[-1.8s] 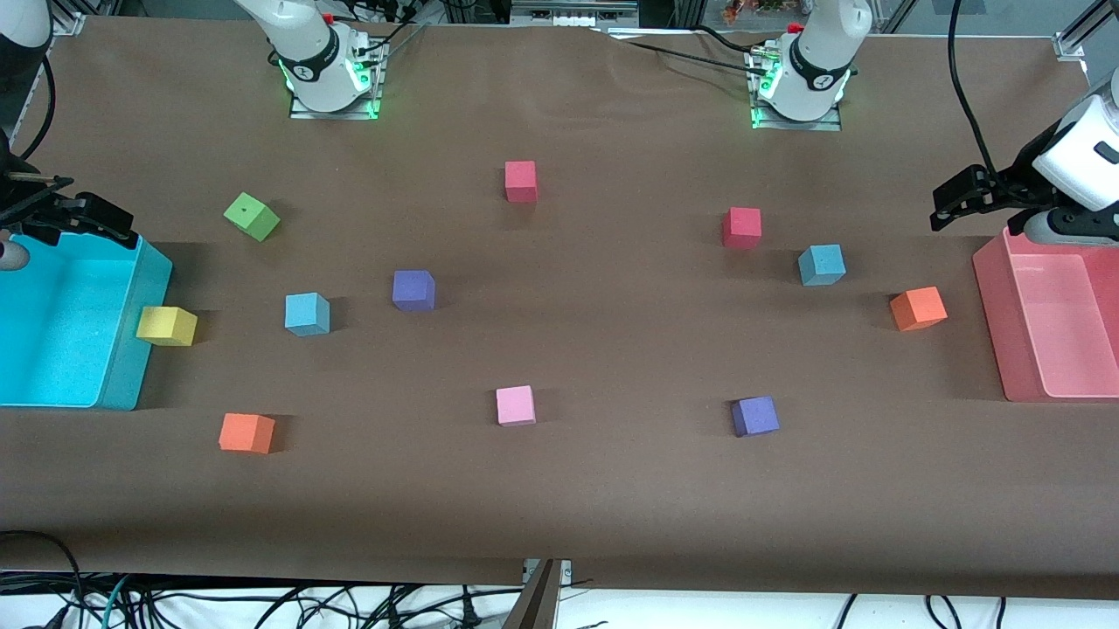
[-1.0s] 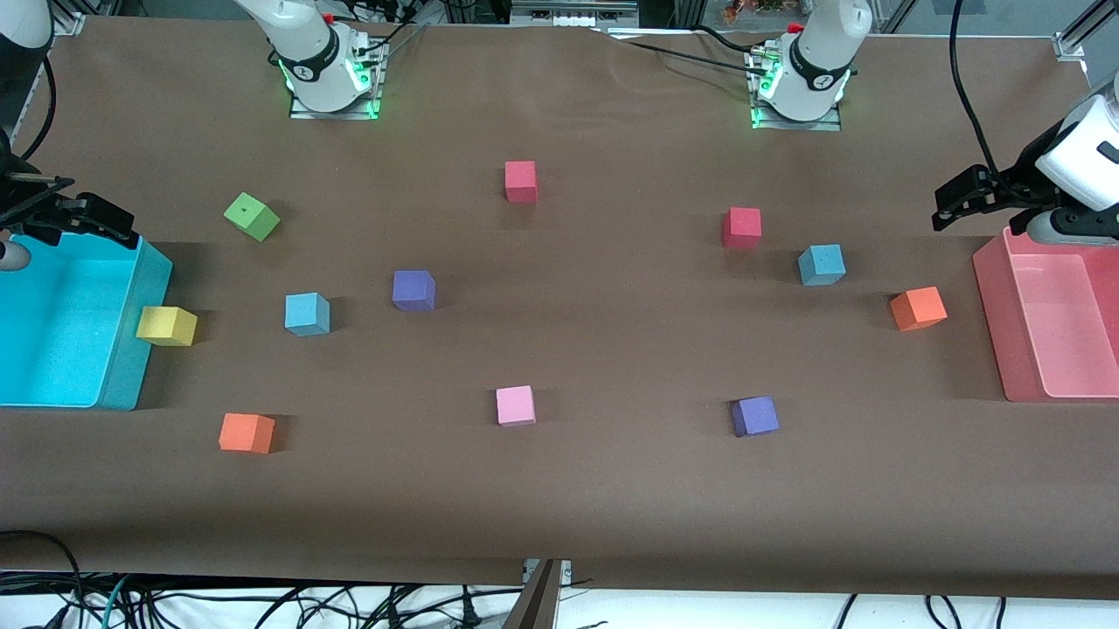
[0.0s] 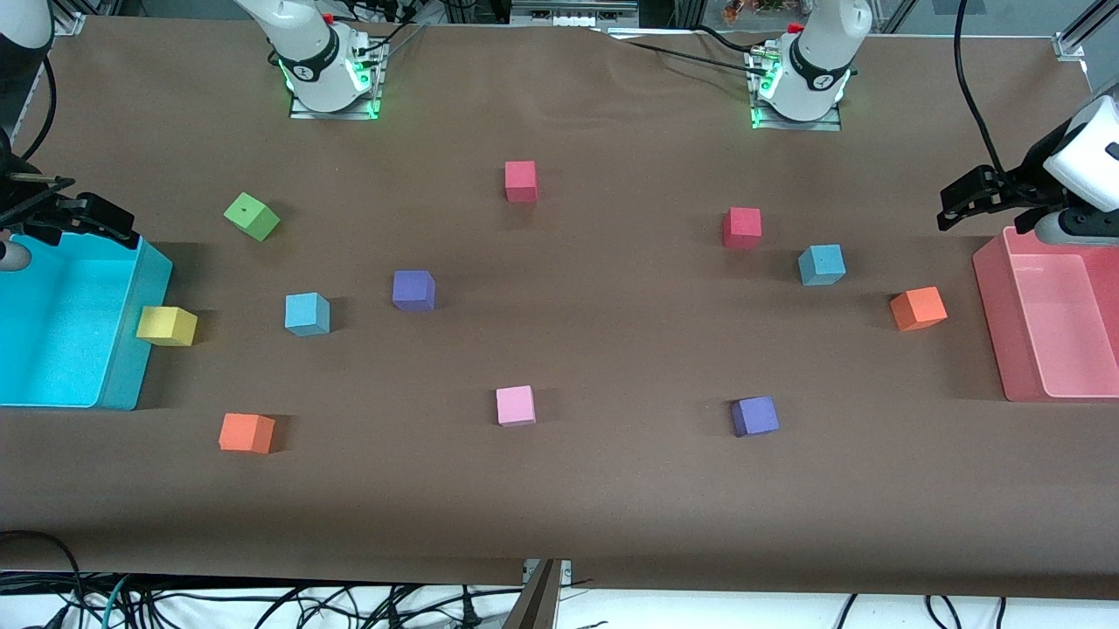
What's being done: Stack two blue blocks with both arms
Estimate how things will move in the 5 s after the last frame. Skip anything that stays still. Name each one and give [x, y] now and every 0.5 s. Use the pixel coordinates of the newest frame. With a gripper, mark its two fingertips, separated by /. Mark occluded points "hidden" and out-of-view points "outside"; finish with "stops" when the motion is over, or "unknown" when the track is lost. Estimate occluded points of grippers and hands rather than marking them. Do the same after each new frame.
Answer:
robot's right gripper: [63, 239]/[133, 243] [63, 239]/[133, 243] [63, 239]/[133, 243] [64, 239]/[134, 243] [80, 245]/[149, 247] [191, 282]/[252, 276] [250, 321]/[303, 313] [265, 324]/[313, 320] [268, 316]/[314, 316] [272, 313]/[318, 315] [280, 311]/[324, 313]

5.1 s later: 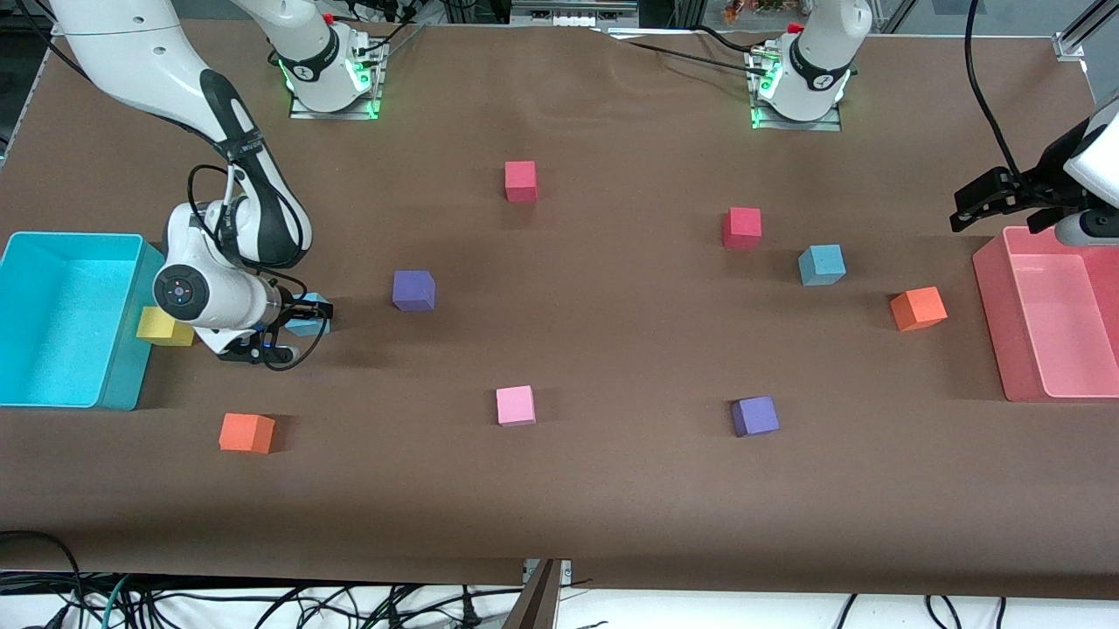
light blue block: [308, 313] [308, 313] [306, 321] [391, 316] [475, 310] [526, 302] [551, 291] [576, 280] [589, 274] stops
robot's left gripper: [956, 225]/[1026, 225] [956, 225]/[1026, 225] [956, 225]/[1026, 225] [955, 224]/[1026, 225] [955, 224]/[1026, 225] [954, 224]/[1024, 225] [954, 224]/[1024, 225] [943, 234]/[1011, 235] [936, 240]/[1004, 241] [916, 250]/[981, 251] [873, 270]/[930, 271]
robot's right gripper: [281, 311]/[324, 313] [294, 313]/[321, 314] [292, 319]/[318, 320] [332, 315]/[360, 316] [455, 289]/[485, 292] [529, 288]/[557, 290] [562, 278]/[588, 280] [578, 267]/[603, 269] [572, 268]/[605, 273] [568, 271]/[612, 277] [567, 280]/[613, 287]

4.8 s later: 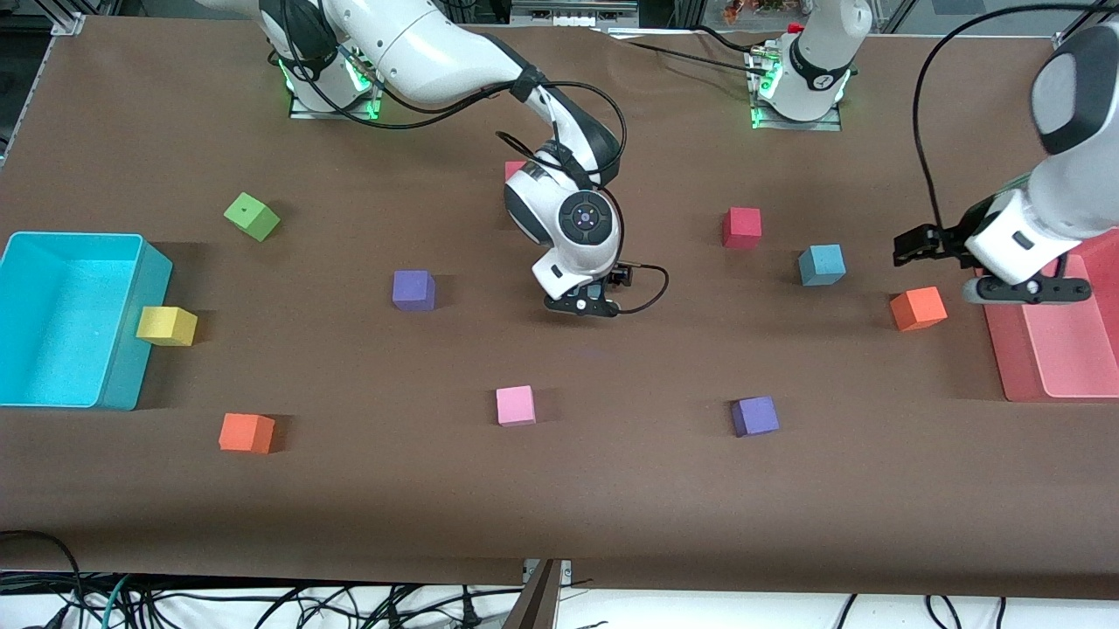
light blue block: [822, 264] [822, 264] [822, 264] [822, 264] [815, 262] [807, 261] [800, 259] [697, 245] [614, 246] [589, 253] hidden
robot's left gripper: [897, 260]/[957, 262] [854, 276]/[907, 277] [821, 270]/[868, 271] [808, 266]/[852, 264] [805, 270]/[844, 268] [810, 271]/[834, 270] [799, 263]/[826, 264] [683, 240]/[712, 241] [583, 239]/[610, 237] [567, 257]/[593, 254] [573, 264]/[598, 261]
robot's right gripper: [567, 277]/[612, 283] [564, 279]/[611, 285] [568, 276]/[619, 268] [587, 286]/[637, 268] [562, 282]/[598, 245] [554, 266]/[576, 222] [534, 282]/[543, 235] stops

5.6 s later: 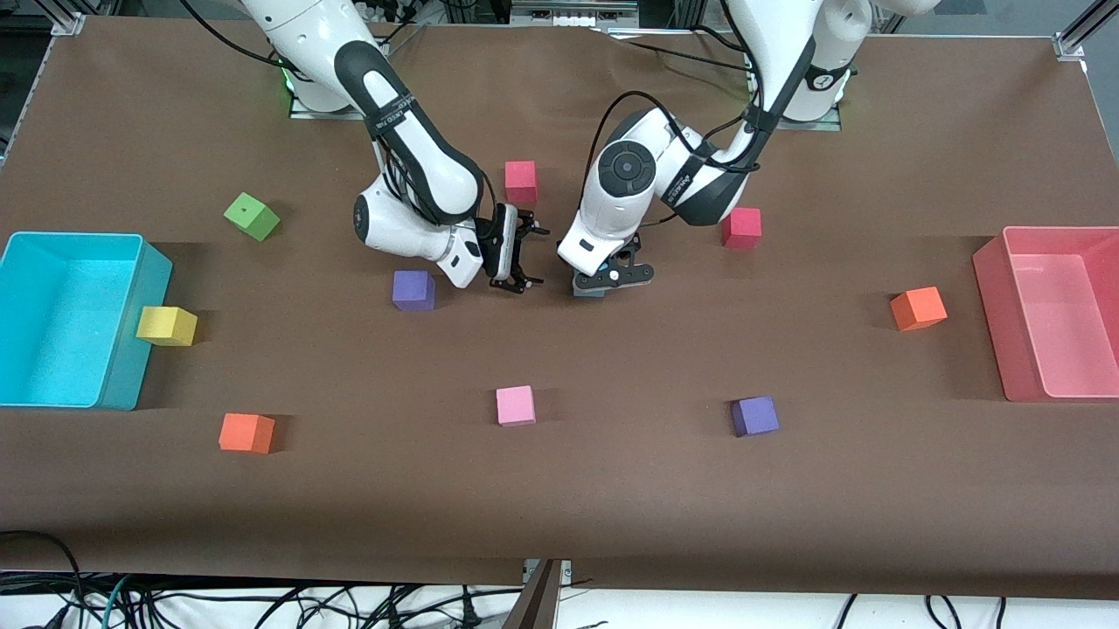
robot's left gripper: [573, 267]/[598, 264] [564, 268]/[605, 263] [597, 280]/[647, 270] [745, 254]/[802, 247] [884, 213]/[951, 214] [888, 206]/[955, 206] [902, 207]/[969, 205] [918, 219]/[986, 215] stops
robot's right gripper: [540, 279]/[546, 234] [540, 279]/[546, 234] [540, 280]/[546, 235] [541, 281]/[547, 236] [533, 284]/[540, 238] [511, 290]/[521, 244] [466, 293]/[479, 245] [351, 279]/[365, 228] [258, 281]/[291, 233] [200, 300]/[238, 255] [101, 312]/[157, 270]

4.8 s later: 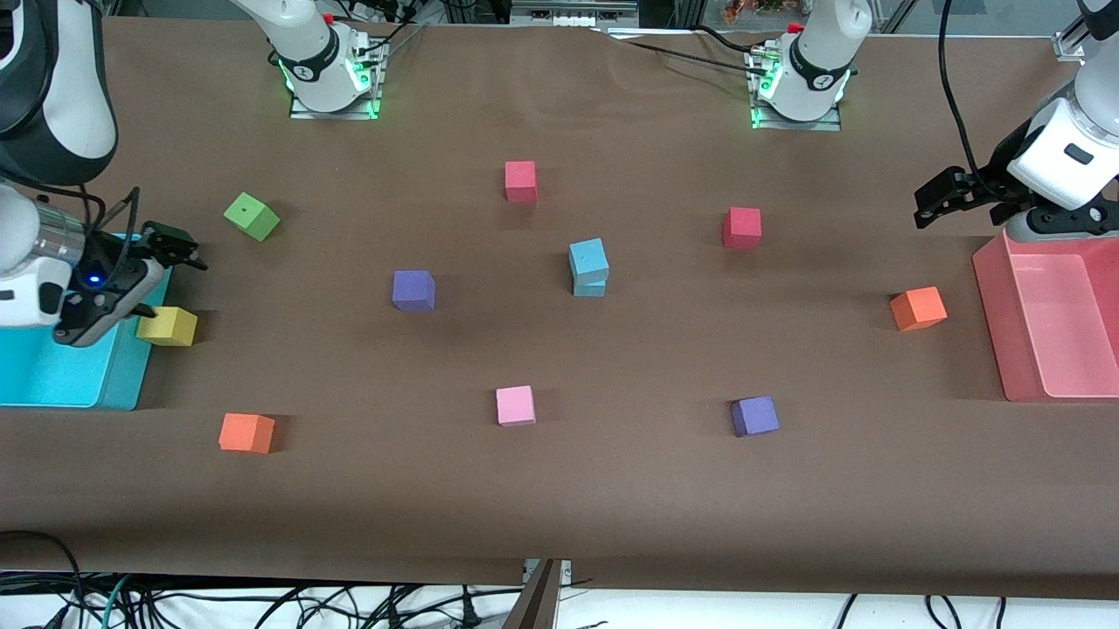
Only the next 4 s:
robot's left gripper: [920, 221]/[989, 217] [921, 221]/[990, 217] [921, 221]/[990, 217] [921, 221]/[990, 217] [922, 222]/[991, 217] [947, 219]/[1018, 215] [974, 218]/[1045, 212] [982, 220]/[1053, 217] [980, 222]/[1052, 219]
robot's right gripper: [153, 310]/[200, 267] [57, 299]/[122, 261] [80, 229]/[146, 236] [95, 201]/[158, 211] [81, 206]/[146, 217] [76, 213]/[143, 219] stops

